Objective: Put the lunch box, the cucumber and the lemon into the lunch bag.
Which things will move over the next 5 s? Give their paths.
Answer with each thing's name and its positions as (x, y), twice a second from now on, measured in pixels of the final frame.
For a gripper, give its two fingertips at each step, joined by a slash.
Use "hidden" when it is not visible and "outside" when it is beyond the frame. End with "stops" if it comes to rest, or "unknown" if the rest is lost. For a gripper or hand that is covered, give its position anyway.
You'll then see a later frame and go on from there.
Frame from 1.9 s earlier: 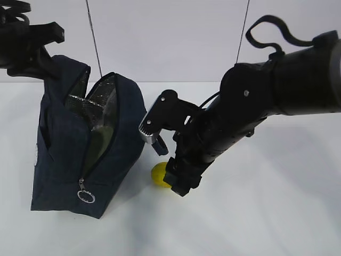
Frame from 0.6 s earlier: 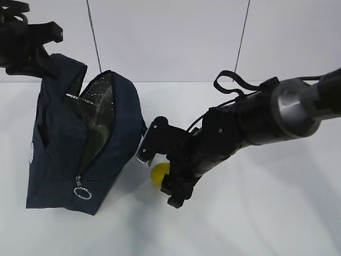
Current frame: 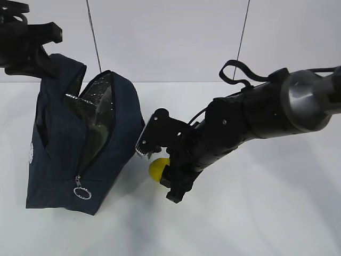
yellow lemon: (162, 171) (172, 172) (150, 111) (134, 82) (125, 73) (123, 101) (121, 135) (121, 140) (121, 140) (121, 140) (132, 141)
navy lunch bag: (83, 138) (83, 138) (83, 138) (88, 139) (91, 140) (93, 139) (95, 139) (95, 139) (95, 139) (95, 139) (110, 136)
robot's left gripper: (57, 73)/(57, 72) (57, 73)/(57, 73) (57, 74)/(57, 74) (74, 77)/(75, 77) (77, 78)/(77, 78) (80, 73)/(80, 73) stops
robot's right gripper: (168, 180)/(174, 161) (179, 185)/(185, 164) (166, 138)/(178, 119) (134, 84)/(153, 71) (126, 86)/(145, 77) (108, 90)/(127, 83) (92, 99)/(117, 88) (133, 97)/(153, 95) (156, 84)/(174, 88) (148, 103)/(161, 108) (145, 107)/(146, 108)

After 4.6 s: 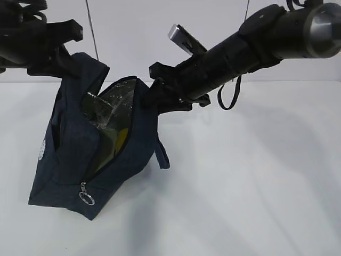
yellow lemon: (121, 140) (135, 141) (148, 141) (156, 141) hidden hidden hidden hidden hidden hidden hidden
navy lunch bag: (95, 139) (114, 136) (132, 132) (148, 131) (159, 133) (162, 139) stops
robot's left gripper: (79, 73)/(79, 73) (79, 74)/(79, 74) (95, 74)/(95, 74) (126, 81)/(126, 81) (133, 79)/(133, 79) (129, 84)/(140, 78) (101, 66)/(126, 59) (35, 102)/(61, 104) outside outside outside
robot's right gripper: (145, 103)/(158, 108) (144, 108)/(145, 109) (159, 84)/(159, 84) (184, 85)/(184, 85) (192, 87)/(192, 87) (183, 82)/(200, 83) (193, 84)/(217, 84) (211, 58)/(239, 57) (263, 128)/(293, 120) (324, 192)/outside (327, 244)/outside

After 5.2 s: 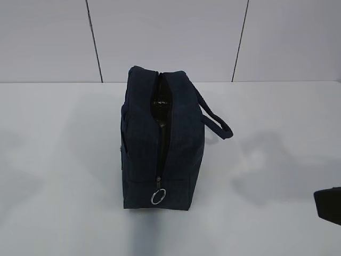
robot's right gripper: (318, 208)/outside (305, 176)/(331, 154) (241, 185)/(267, 164) (201, 215)/(227, 193) (178, 224)/(203, 202) (152, 207)/(177, 187) (154, 206)/(179, 188) (148, 211)/(173, 191) (147, 204)/(174, 189) (137, 211)/(165, 200) (141, 206)/(169, 197)

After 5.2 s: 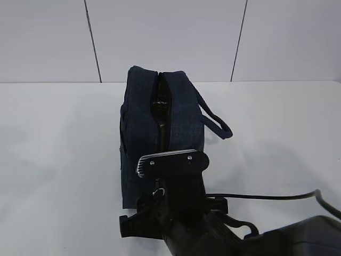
navy lunch bag: (162, 139) (162, 139) (162, 139) (161, 140) (162, 139) (163, 139) (163, 138) (162, 139) (157, 143) (153, 149) (147, 152)
robot's right gripper: (147, 200)/(175, 193) (142, 196)/(170, 192) (151, 195)/(170, 193) (160, 195)/(160, 195) (157, 205)/(157, 204) (159, 194)/(159, 194) (158, 179)/(158, 179) (156, 165)/(157, 165) (147, 157)/(147, 157) (136, 148)/(137, 148) (135, 129)/(135, 129)

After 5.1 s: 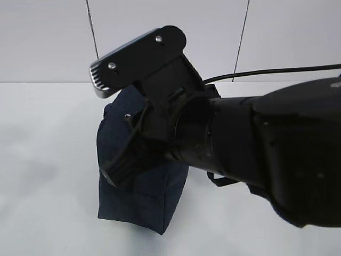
navy lunch bag: (146, 153) (138, 153) (131, 157) (122, 171) (123, 170) (124, 170) (125, 169) (121, 169) (117, 170) (118, 168) (119, 165)
robot's left gripper: outside outside outside outside outside outside outside outside outside/(15, 129) (36, 136)/(60, 142) (50, 135)/(70, 139)
robot's right gripper: (134, 125)/(134, 124) (115, 120)/(116, 120) (107, 119)/(108, 118) (84, 158)/(84, 158) (90, 168)/(90, 167) (94, 150)/(94, 150) (97, 138)/(97, 137) (87, 118)/(88, 118) (87, 124)/(88, 124) (91, 122)/(91, 121) (91, 122)/(91, 122)

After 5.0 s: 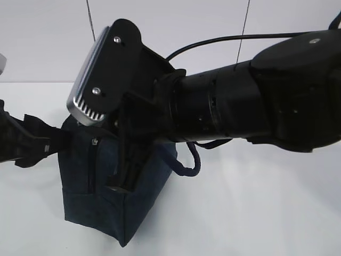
robot's left gripper: (49, 134)/(69, 139) (61, 132)/(65, 133) (65, 134)/(65, 134) (55, 153)/(74, 158) (60, 146)/(76, 157) (66, 155)/(80, 169) (69, 150)/(82, 164) (67, 126)/(78, 137) (82, 140)/(91, 149) (86, 145)/(90, 149) (85, 148)/(85, 148)

